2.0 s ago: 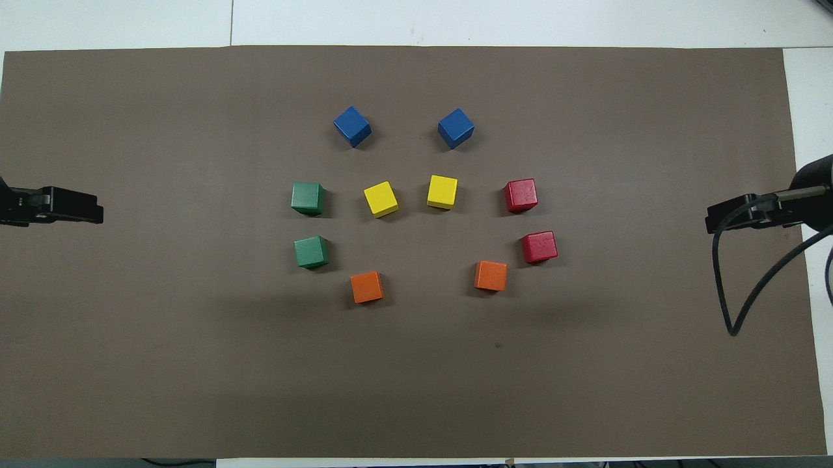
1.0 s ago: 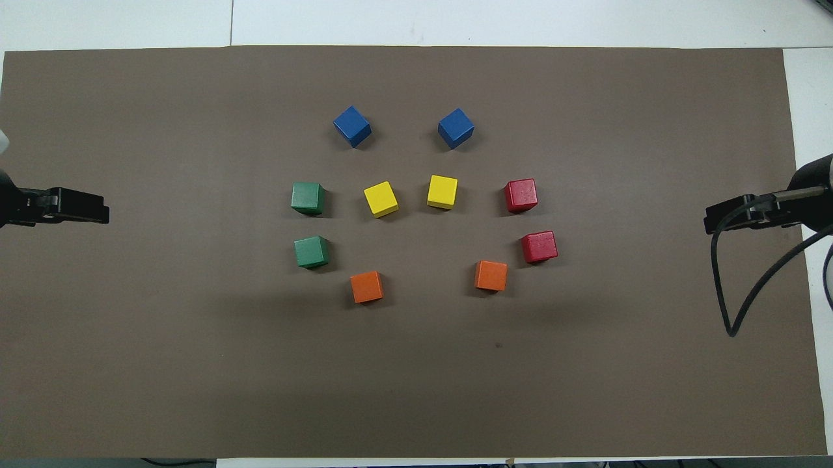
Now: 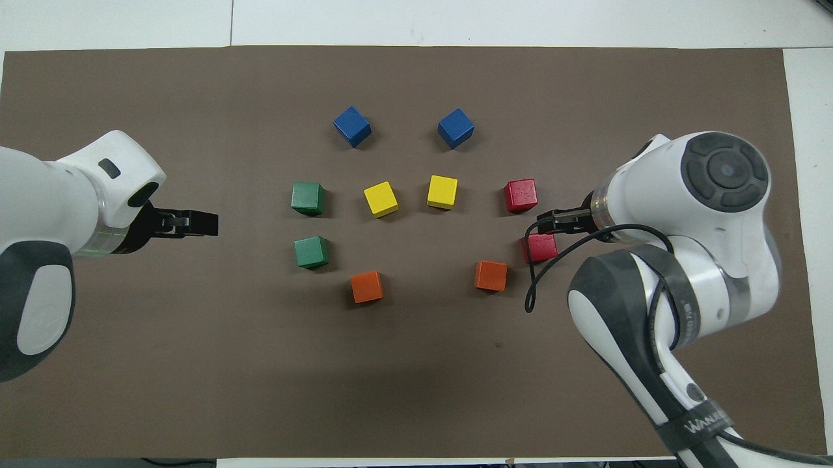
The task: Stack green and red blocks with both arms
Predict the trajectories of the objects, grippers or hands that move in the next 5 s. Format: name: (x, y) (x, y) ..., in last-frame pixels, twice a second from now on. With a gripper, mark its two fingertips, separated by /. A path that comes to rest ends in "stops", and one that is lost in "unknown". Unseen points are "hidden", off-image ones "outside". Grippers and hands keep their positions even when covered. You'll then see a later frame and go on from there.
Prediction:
green block: (311, 252) (311, 252) (311, 252) (311, 252) (311, 252) (311, 252) (315, 252) (316, 252) (262, 246) (130, 240) (128, 256)
red block: (539, 247) (539, 247) (539, 247) (537, 247) (577, 222) (641, 198) (653, 194) (652, 193) (652, 192) hidden hidden
robot's left gripper: (209, 226)/(147, 227) (287, 247)/(234, 256) (318, 237)/(271, 253) (319, 240)/(274, 256) (325, 242)/(282, 258) (339, 241)/(295, 253) (335, 244)/(298, 251) (330, 247)/(304, 251) (266, 231)/(237, 235) (144, 236)/(114, 238) (142, 251)/(115, 254)
robot's right gripper: (604, 222)/(550, 226) (581, 223)/(532, 227) (569, 234)/(522, 238) (561, 243)/(519, 247) (573, 233)/(546, 235) (662, 197)/(634, 200) (664, 194)/(638, 197) (668, 193)/(636, 197) (684, 183)/(637, 191) (633, 160)/(577, 166) (556, 159)/(507, 164)

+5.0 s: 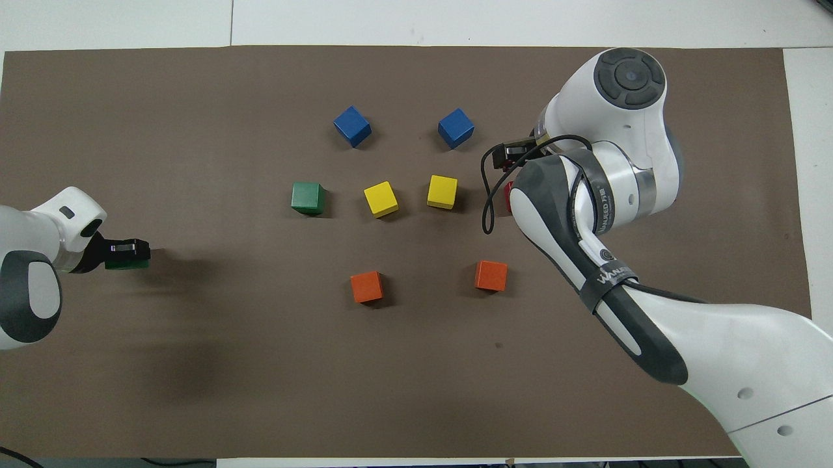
green block: (307, 198) (307, 198) (307, 198) (307, 198) (307, 198) (307, 198) (307, 198) (307, 198) (307, 198) (302, 197) (244, 195)
red block: (521, 195) hidden (521, 195) (521, 195) hidden (674, 166) (673, 173) (671, 181) (670, 186) stops
robot's left gripper: (142, 251)/(115, 254) (149, 256)/(122, 260) (152, 257)/(126, 261) (157, 254)/(115, 260) (135, 211)/(84, 214) (257, 181)/(207, 178) (321, 194)/(275, 187) (330, 197)/(286, 189) (331, 204)/(288, 196) (319, 201)/(295, 197) (260, 187)/(231, 185)
robot's right gripper: (556, 159)/(507, 164) (545, 163)/(499, 164) (540, 179)/(496, 181) (534, 189)/(508, 191) (605, 154)/(576, 157) (688, 158)/(658, 161) (690, 166)/(662, 169) (688, 177)/(661, 179) (685, 184)/(657, 186) stops

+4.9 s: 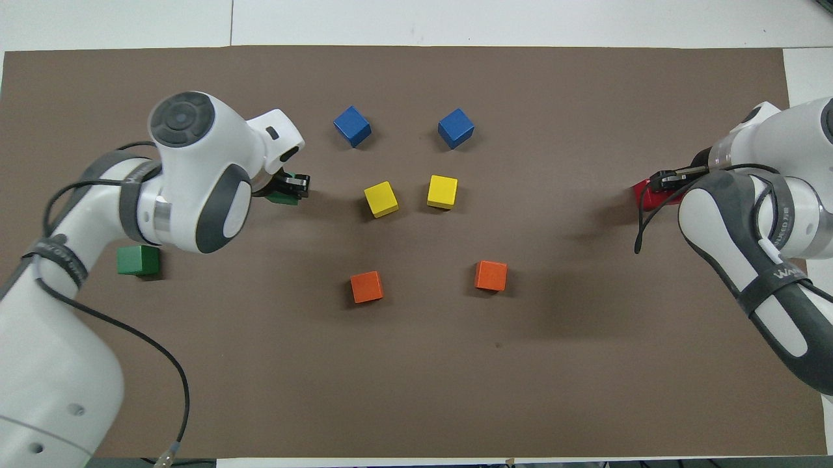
green block: (282, 189) (146, 211) (96, 232) (101, 243) (110, 246) (116, 253) stops
robot's left gripper: (297, 191)/(270, 188) (152, 203)/(120, 203) (103, 237)/(74, 236) (117, 242)/(88, 244) (126, 245)/(98, 250) (130, 251)/(103, 256) (134, 253)/(107, 259) (140, 253)/(104, 258) (141, 252)/(93, 258) (98, 226)/(42, 232) (56, 218)/outside
robot's right gripper: (682, 184)/(655, 186) (681, 183)/(654, 185) (680, 181)/(653, 184) (680, 181)/(653, 184) (684, 181)/(650, 185) (692, 181)/(645, 185) (705, 177)/(655, 183) (750, 180)/(689, 190) (785, 198)/(716, 209) (782, 203)/(714, 214) (781, 209)/(713, 219)

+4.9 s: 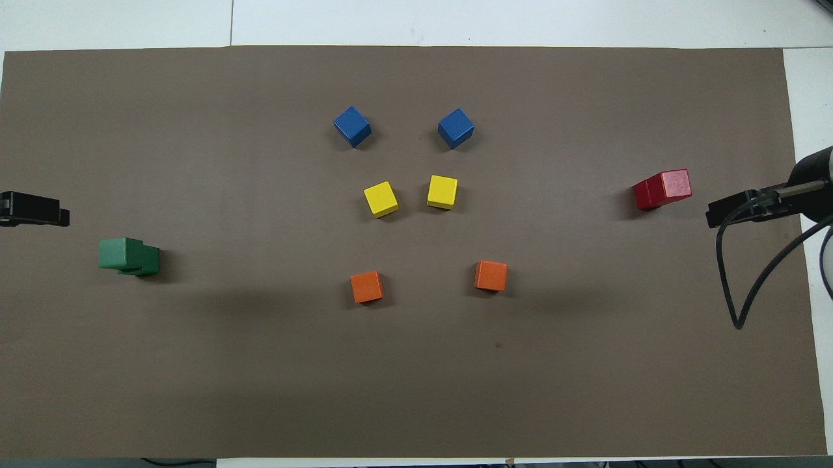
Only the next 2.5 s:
robot's left gripper: (60, 217)/outside (57, 223)/outside (72, 236)/outside (76, 232)/(3, 233) (75, 226)/(4, 228) (75, 225)/(4, 228)

